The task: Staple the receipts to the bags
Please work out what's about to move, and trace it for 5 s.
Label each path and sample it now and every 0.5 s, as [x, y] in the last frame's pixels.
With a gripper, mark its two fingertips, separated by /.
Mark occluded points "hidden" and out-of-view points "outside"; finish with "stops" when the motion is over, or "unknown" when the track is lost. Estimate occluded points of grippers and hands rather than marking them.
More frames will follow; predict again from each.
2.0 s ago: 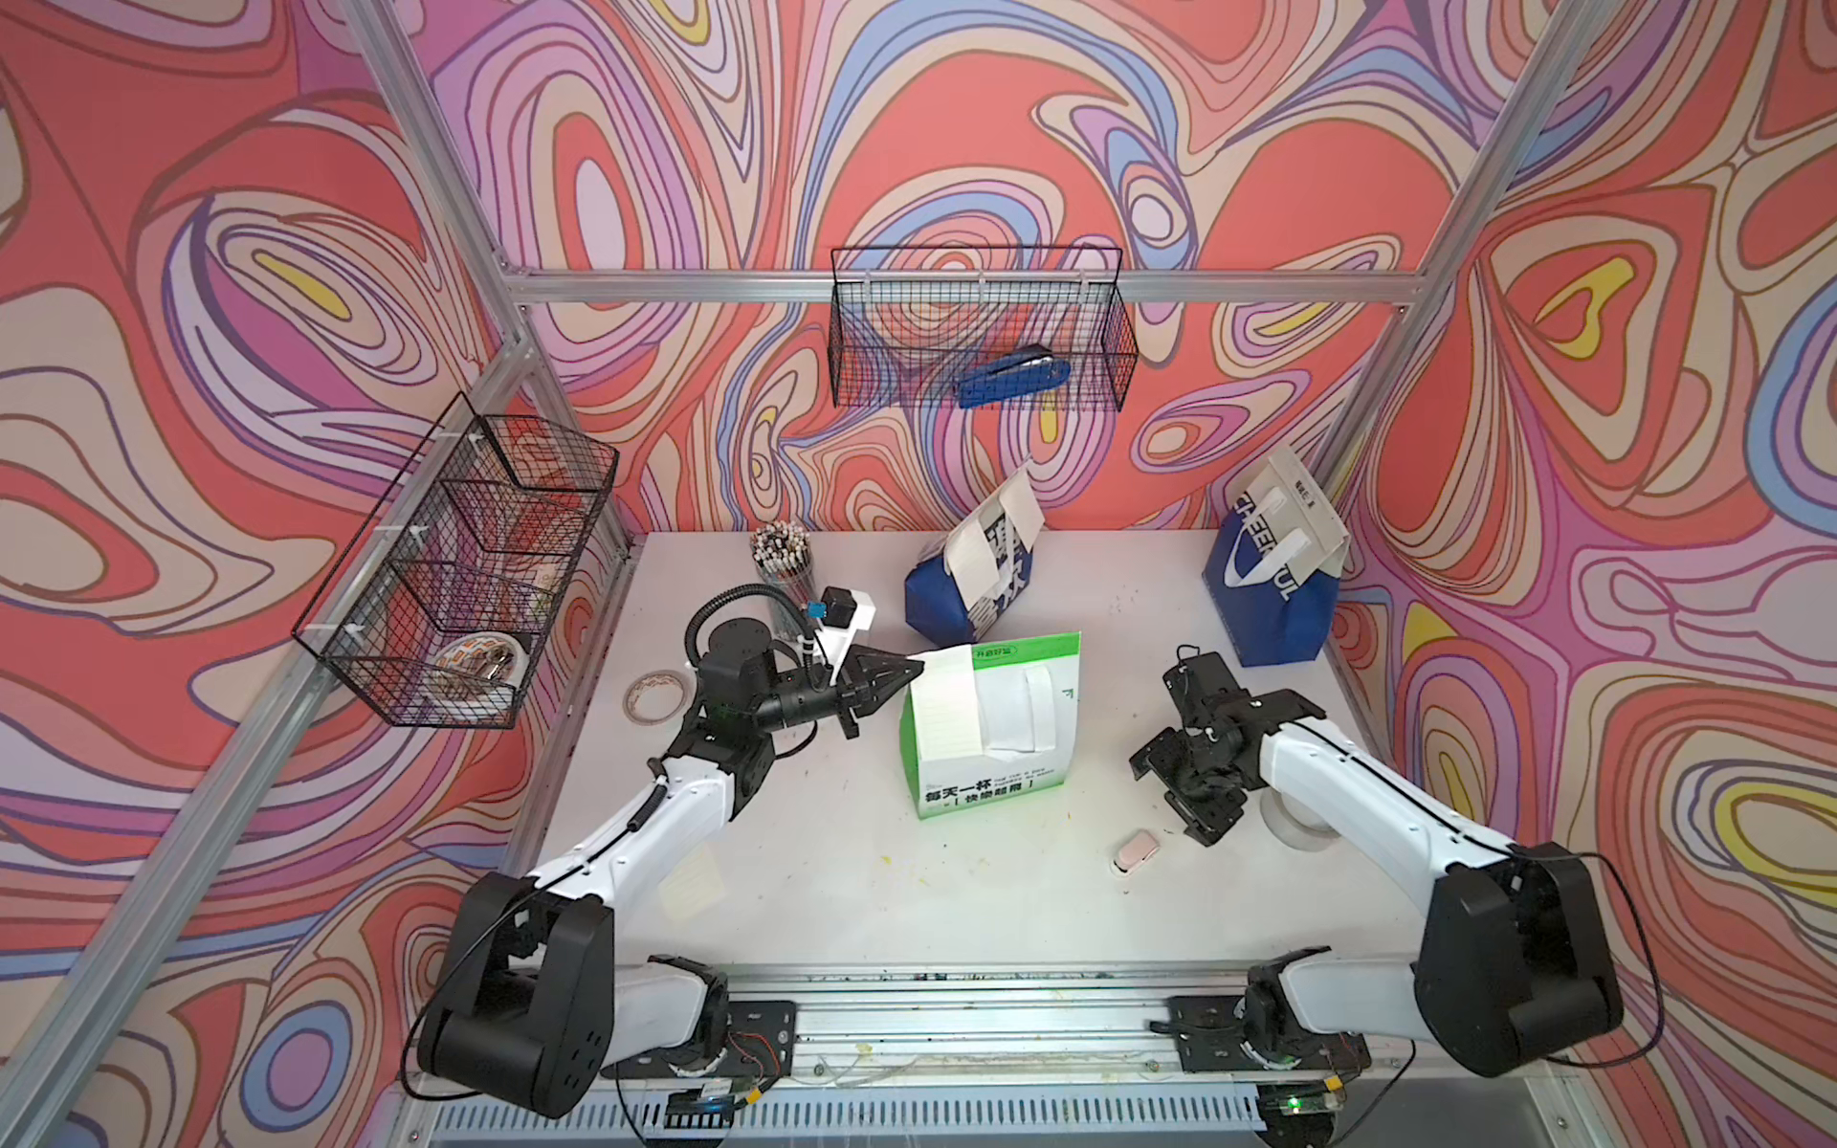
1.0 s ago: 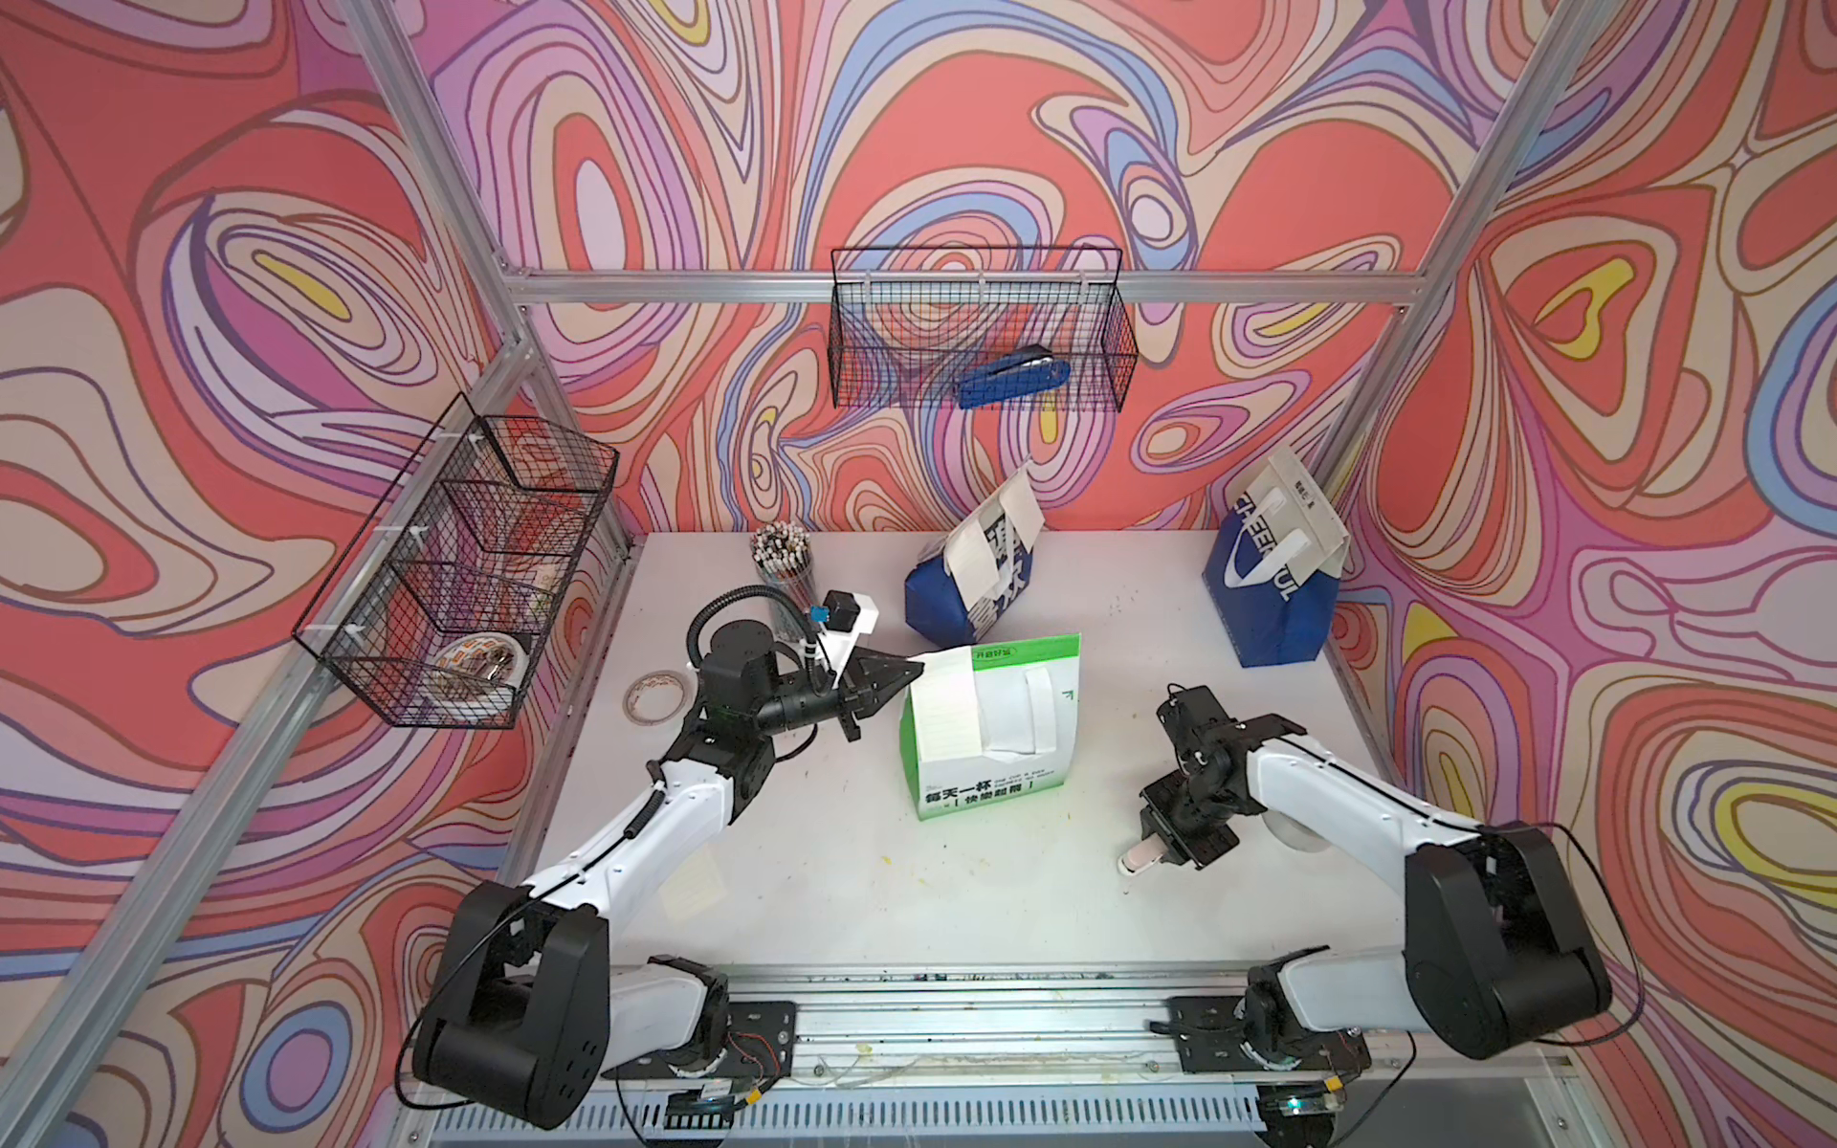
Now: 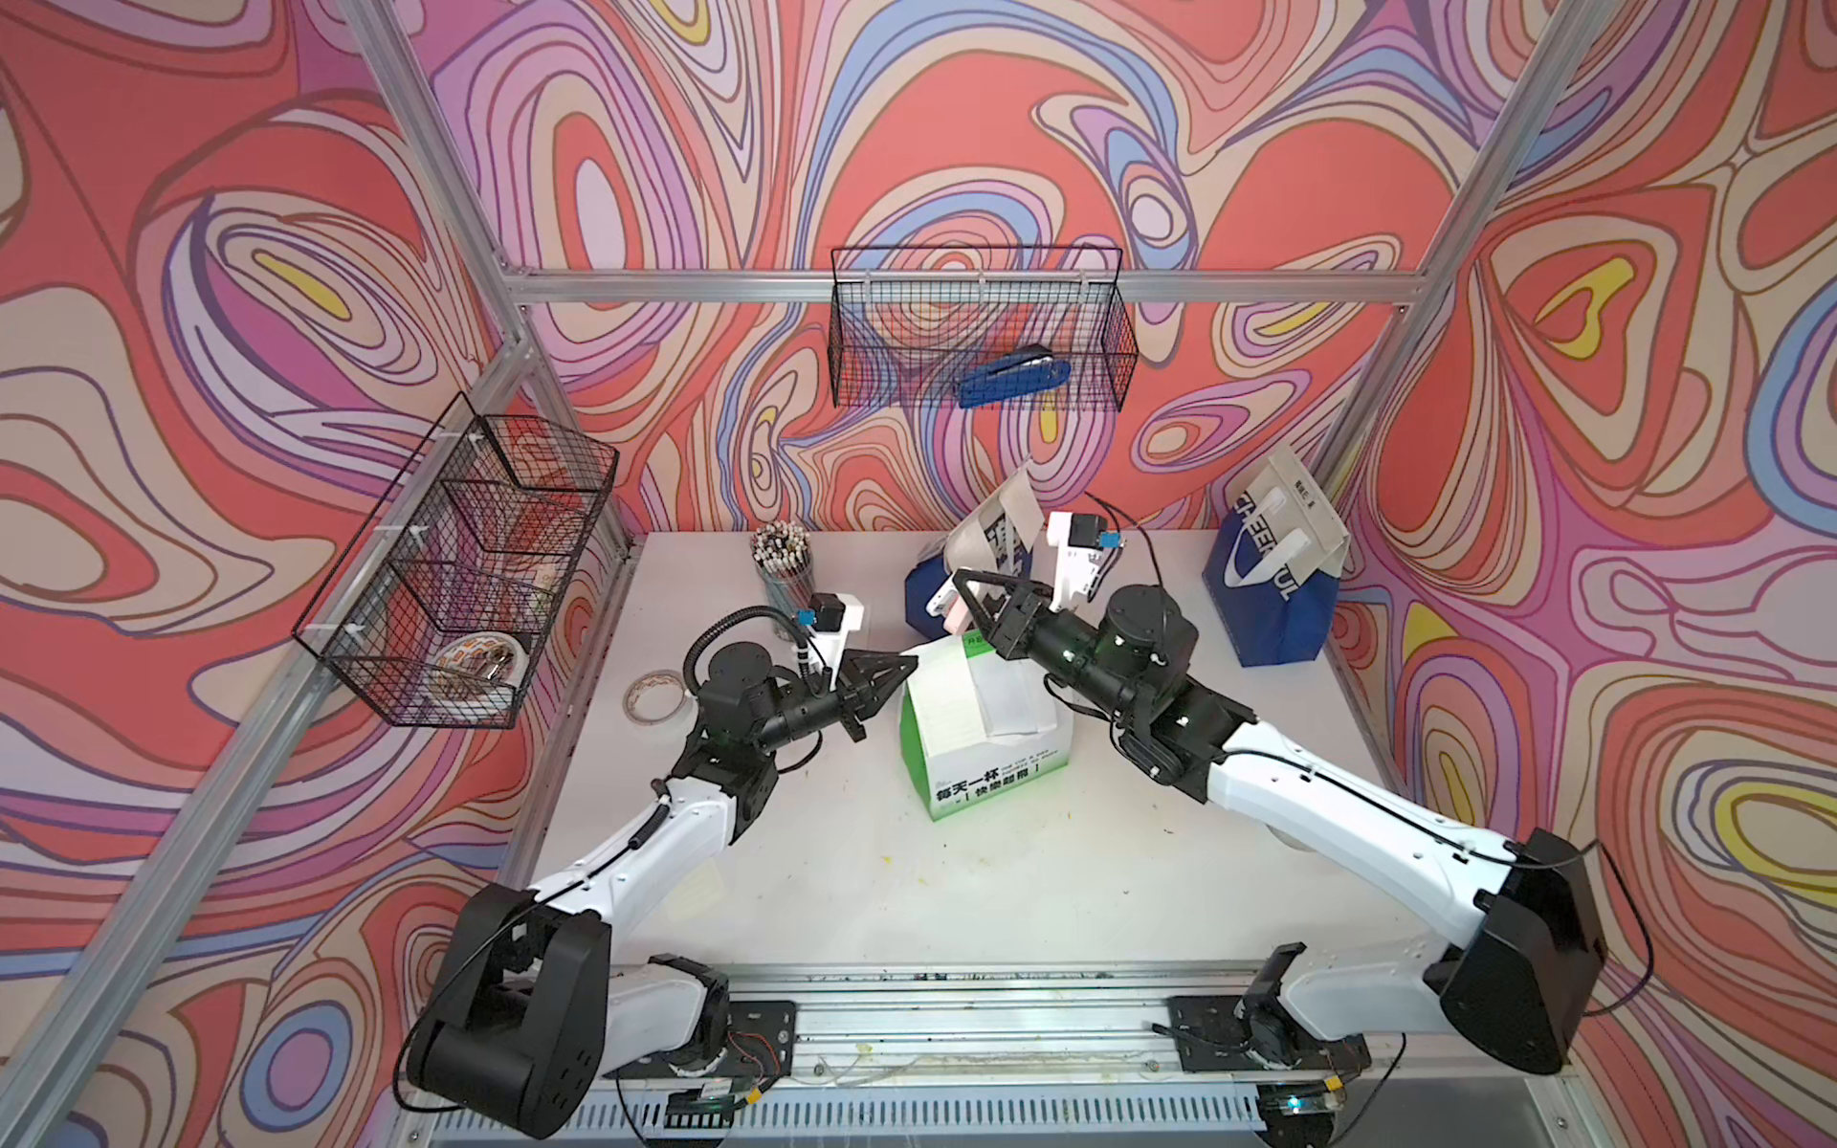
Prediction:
small pink stapler: [950, 603] [942, 619] [939, 634] [936, 649] [939, 654] [939, 657] [950, 674] stops
robot's left gripper: [916, 660]/[917, 661] [918, 659]/[919, 660] [918, 660]/[918, 661] [918, 663]/[919, 664] [922, 665]/[923, 666] [923, 668]/[924, 669] [929, 675]/[930, 677] [936, 691]/[936, 693] [939, 701]/[939, 702] [940, 700]/[940, 702] [930, 680]/[930, 681]
robot's right gripper: [958, 574]/[970, 576] [936, 604]/[951, 603] [940, 616]/[957, 614] [921, 629]/[941, 624] [927, 638]/[948, 632] [910, 654]/[953, 638] [938, 653]/[962, 596] [960, 728]/[947, 667] [959, 733]/[946, 700] [957, 728]/[943, 696] [960, 663]/[981, 615]

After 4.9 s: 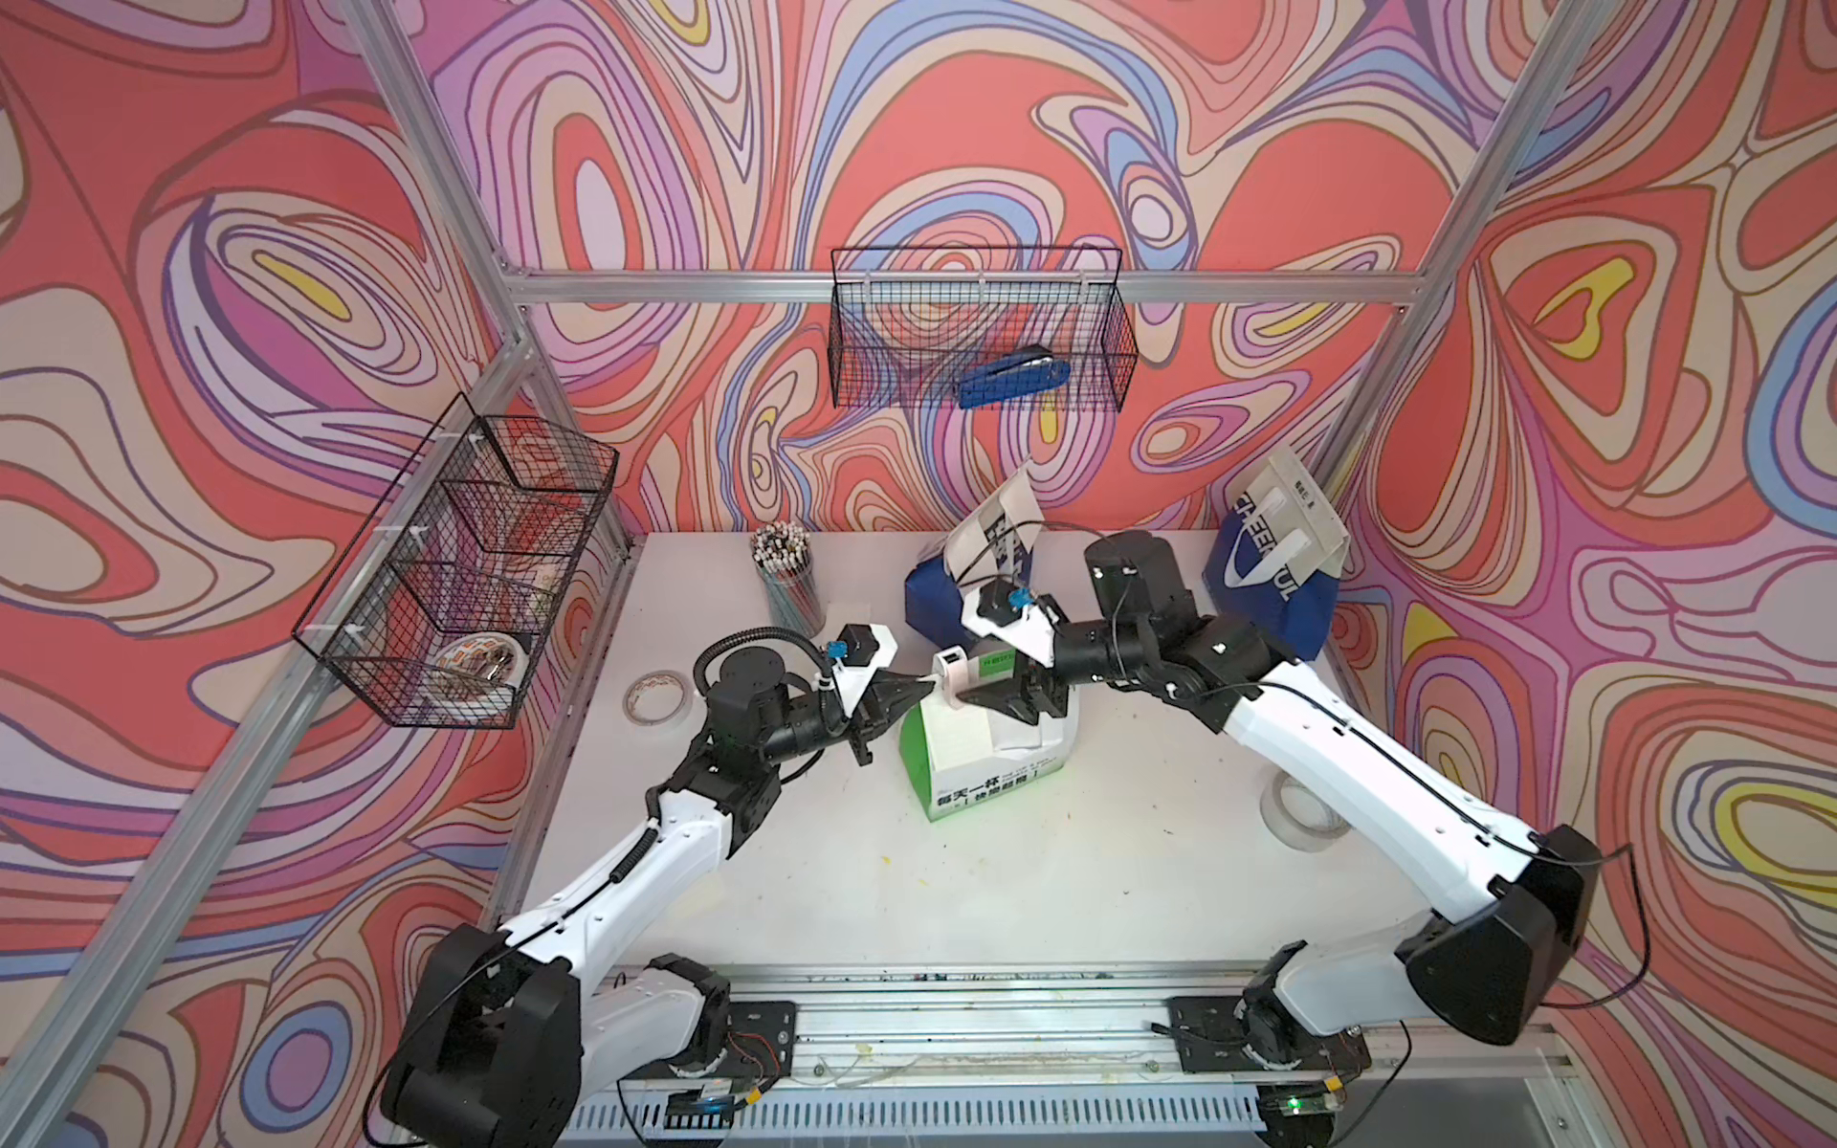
green and white bag: [990, 726] [987, 723] [987, 720] [987, 717] [982, 710] [993, 681] [1039, 645] [1039, 638] [1005, 686] stops
small pink stapler: [953, 674] [950, 672] [956, 657] [1097, 588] [1123, 710] [1139, 785] stops
white paper receipt: [956, 715] [953, 709] [953, 706] [950, 703] [950, 696] [965, 670] [1014, 629] [1016, 631] [967, 663] stops
robot's left gripper: [932, 684]/[932, 685] [929, 675]/[930, 676] [928, 674]/[928, 675] [924, 669]/[924, 670] [922, 666]/[923, 667] [929, 637]/[930, 639] [993, 594]/[994, 595] [999, 598]/[1000, 599] [945, 630]/[945, 632] [900, 601]/[933, 647] [767, 644]/[833, 647]
robot's right gripper: [960, 695]/[969, 637] [921, 650]/[971, 625] [944, 646]/[963, 640] [1092, 563]/[1113, 563] [1139, 743]/[1158, 747] [1128, 778]/[1146, 782] [1129, 758]/[1170, 770] [1160, 684]/[1206, 694] [1124, 647]/[1166, 630] [1108, 645]/[1149, 615] [1123, 611]/[1168, 578]

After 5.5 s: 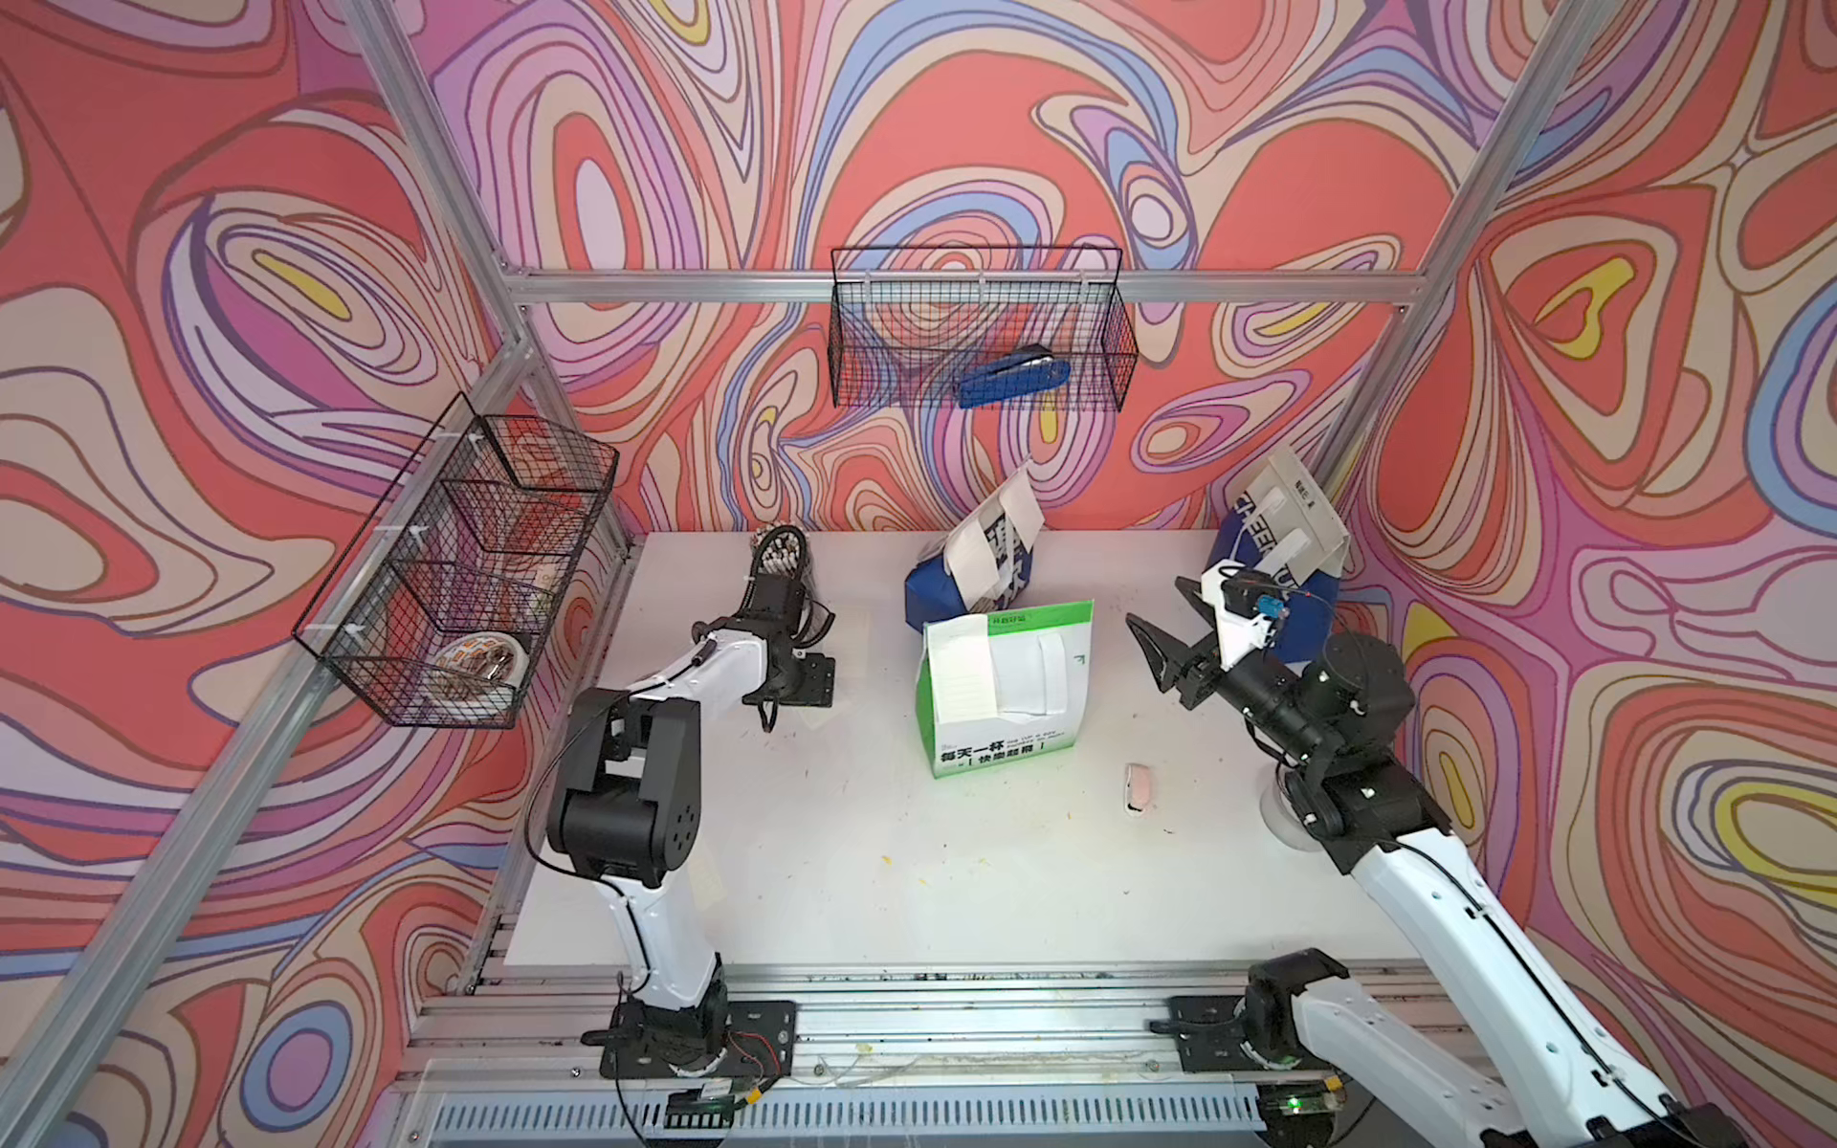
white paper receipt: [844, 649] [844, 649] [844, 649] [832, 690] [823, 726] [829, 749] [838, 771] [838, 786] [834, 783] [828, 776] [831, 762]
robot's left gripper: [777, 690]/[827, 691] [783, 688]/[834, 700] [811, 691]/[829, 697] [822, 710]/[823, 710] [805, 762]/[832, 764] [788, 748]/[848, 760] [802, 758]/[826, 764] [797, 758]/[855, 773] [796, 751]/[848, 786] [800, 753]/[842, 788] [817, 773]/[828, 782]

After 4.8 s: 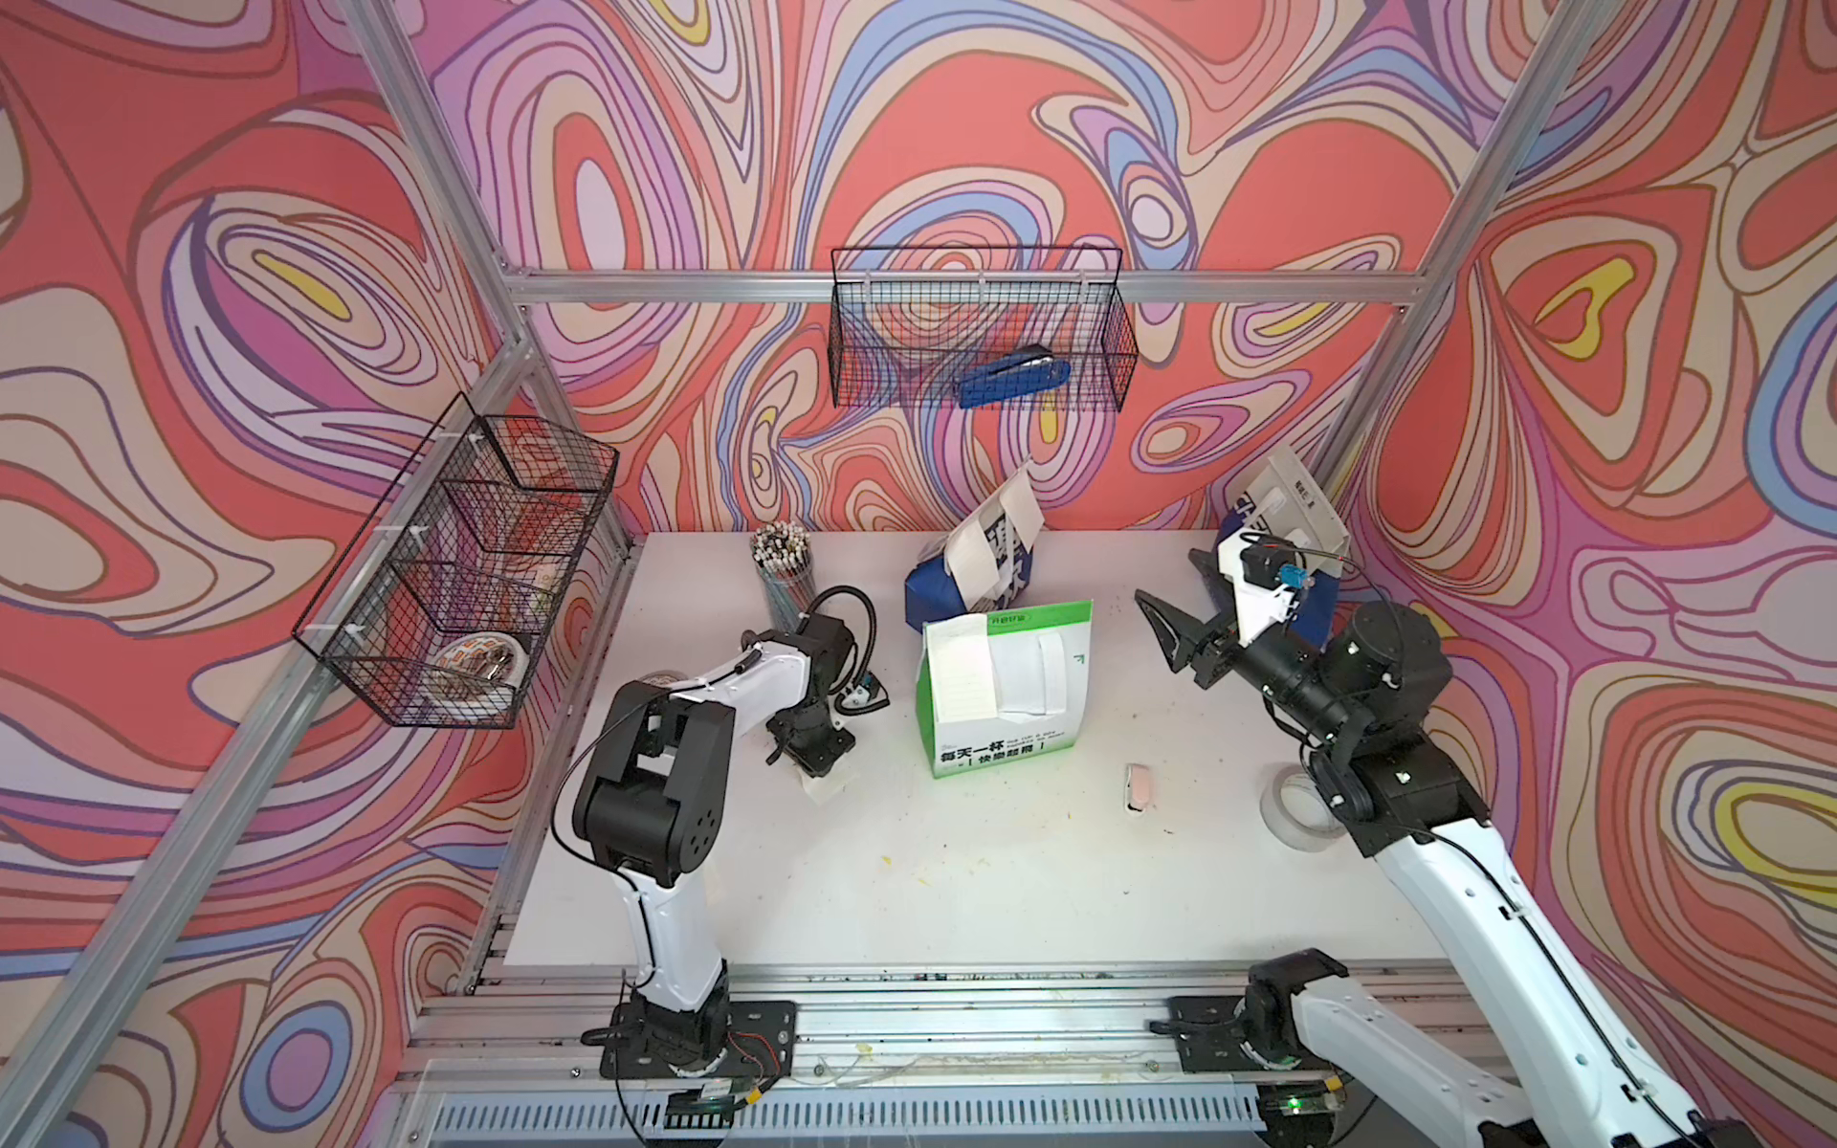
white paper receipt: [821, 769] [845, 751] [881, 742] [905, 739] [911, 720] [912, 692] [922, 651] [975, 650] [968, 634] [944, 611] [936, 659]
robot's left gripper: [814, 763]/[827, 774] [836, 747]/[844, 755] [882, 739]/[888, 749] [906, 744]/[910, 755] [911, 739]/[915, 750] [878, 693]/[916, 758] [910, 629]/[925, 658] [910, 634]/[916, 700] [902, 625]/[923, 701] [921, 625]/[932, 665] [923, 634]/[924, 635]
robot's right gripper: [1138, 592]/[1188, 555] [1105, 620]/[1139, 579] [971, 751]/[979, 696] [952, 754]/[952, 707] [930, 760]/[929, 741] [948, 734]/[948, 733] [972, 677]/[972, 676] [990, 660]/[990, 659] [999, 640]/[999, 639] [974, 669]/[973, 668] [973, 709]/[972, 691]

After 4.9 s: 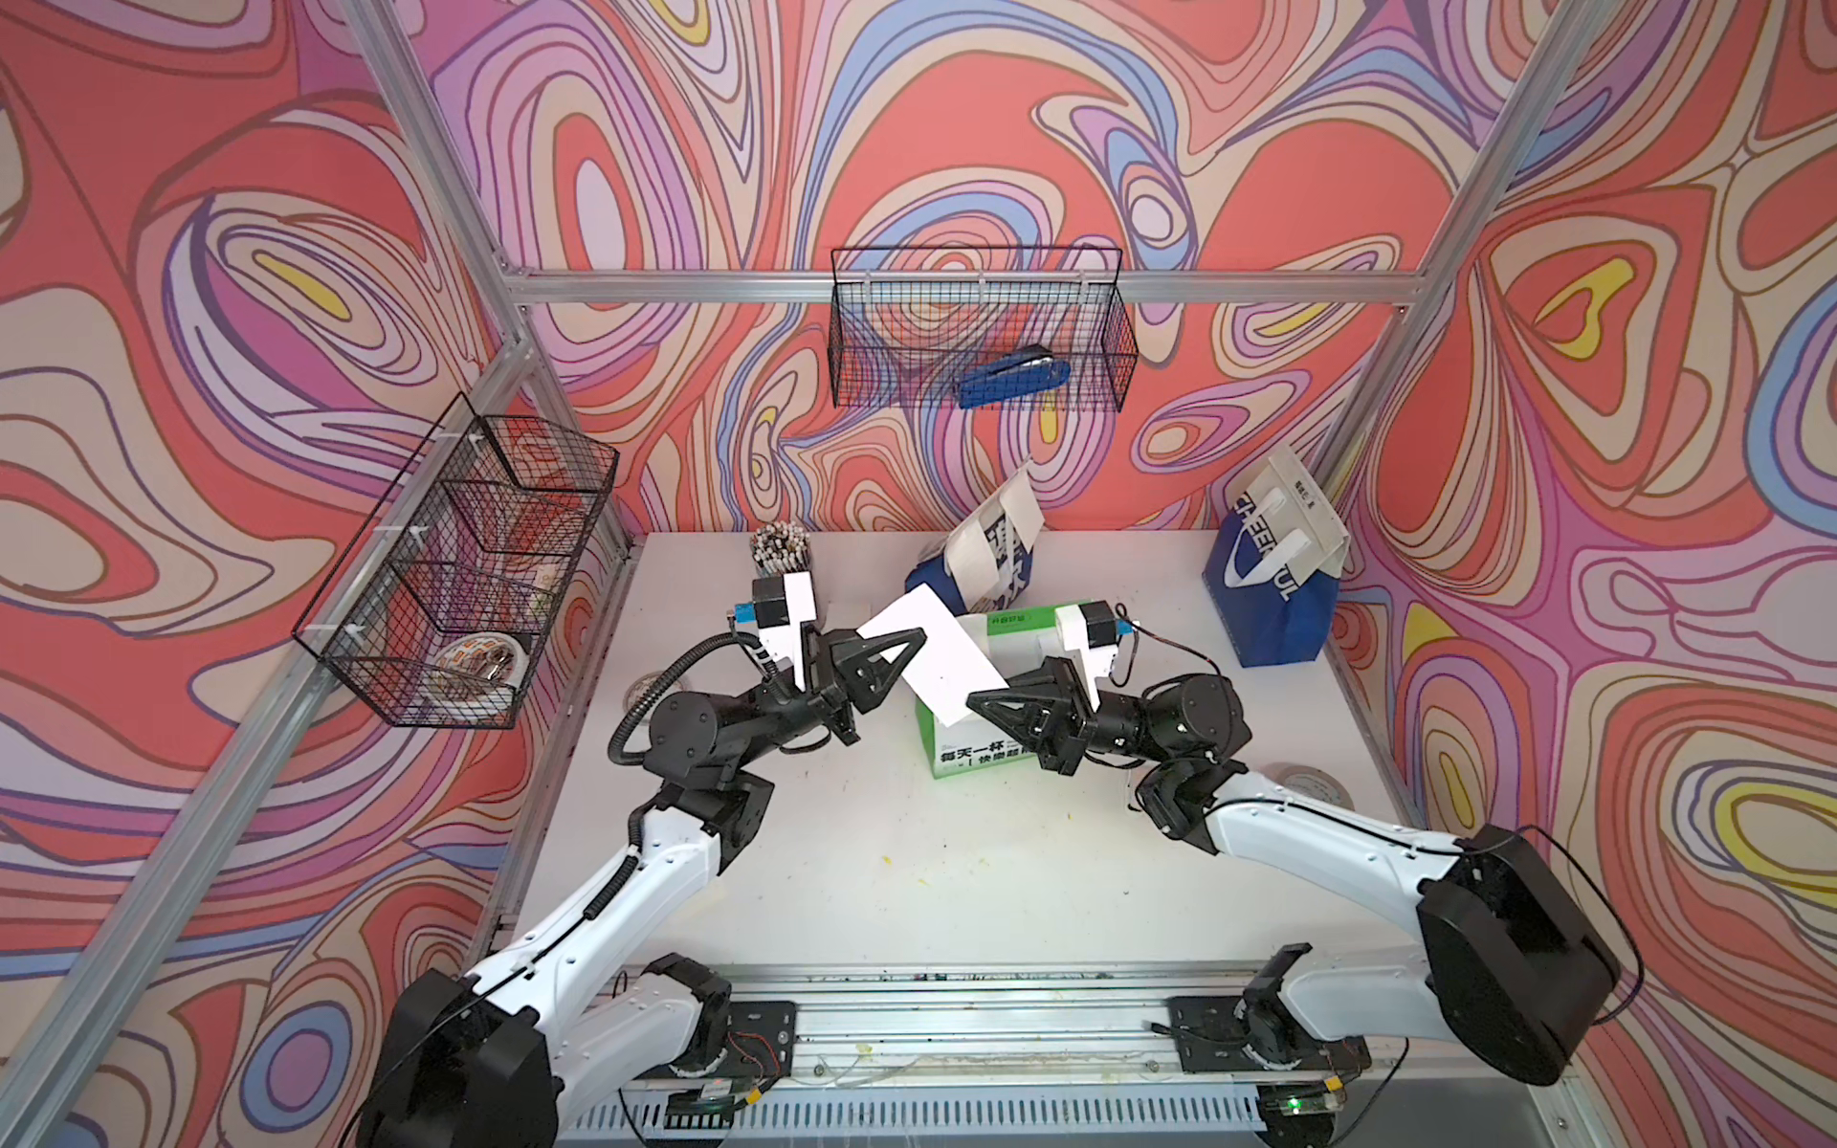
white paper receipt: [933, 654] [947, 677] [973, 712] [1036, 677] [1065, 663] [1058, 663] [1056, 661] [1054, 660] [1053, 665] [1050, 672] [1045, 677]
robot's left gripper: [923, 633]/[923, 634] [947, 671]/[948, 672] [982, 714]/[982, 715] [979, 630]/[1005, 706] [1025, 582]/[1049, 652] [1035, 586]/[1051, 627] [1040, 602]/[1048, 623] [1046, 611]/[1047, 612] [1044, 613]/[1045, 614] [1034, 628]/[1034, 629] [1033, 629]/[1033, 631]
robot's right gripper: [969, 700]/[968, 695] [999, 707]/[1016, 661] [976, 745]/[979, 713] [1024, 694]/[1024, 693] [1056, 674]/[1056, 674] [1048, 668]/[1048, 668] [1051, 665]/[1052, 664] [1050, 660]/[1054, 658] [1133, 640]/[1201, 656] [1124, 756]/[1166, 771] [1136, 776]/[1153, 782]

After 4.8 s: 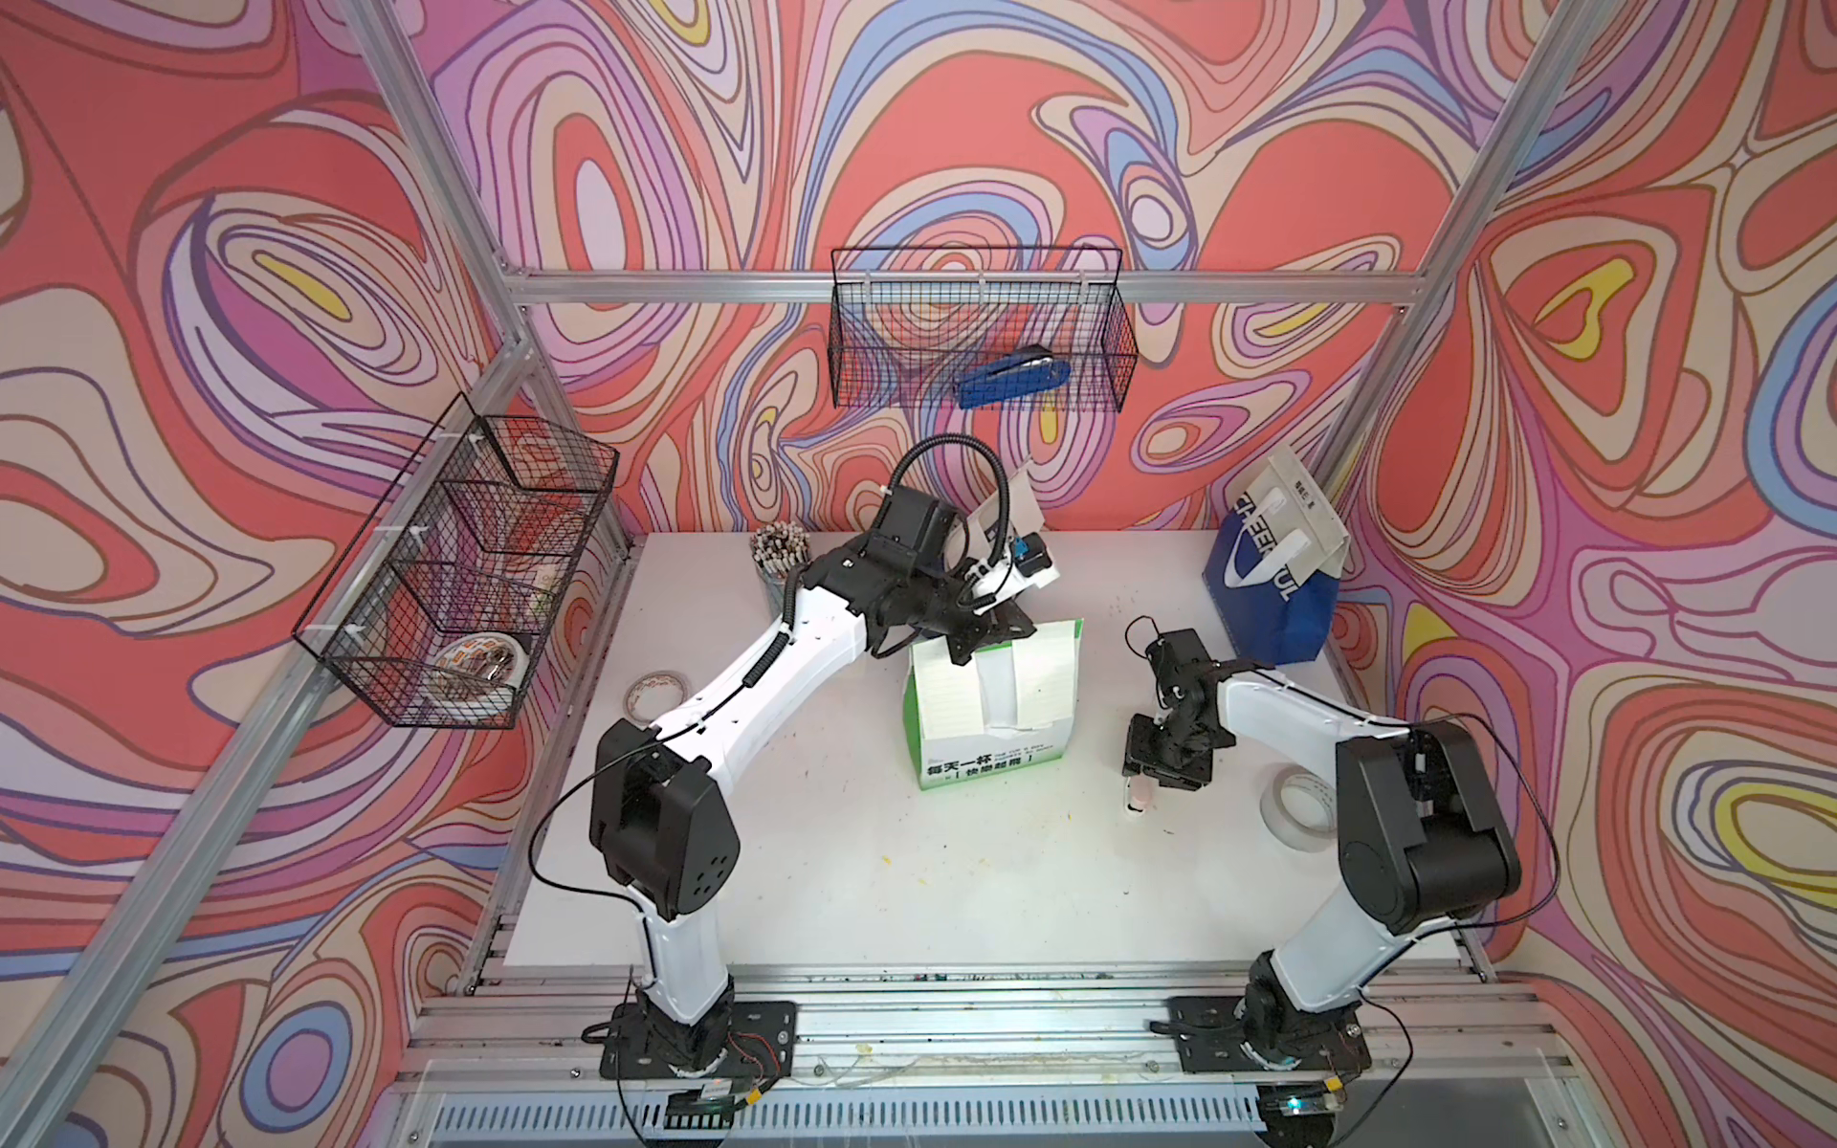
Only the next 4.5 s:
small pink stapler: [1139, 786] [1145, 758] [1104, 677] [1062, 597] [1070, 607] [1075, 617] [1062, 618] [1059, 626] [1057, 636] [1051, 664]
robot's right gripper: [1126, 772]/[1160, 783] [1141, 740]/[1158, 746] [1129, 572]/[1144, 577] [1065, 573]/[1081, 574] [1054, 580]/[1070, 579] [1059, 601]/[1076, 599] [1042, 595]/[1060, 592] [1040, 611]/[1065, 602] [1048, 623]/[1097, 593] [1045, 707]/[1063, 652]

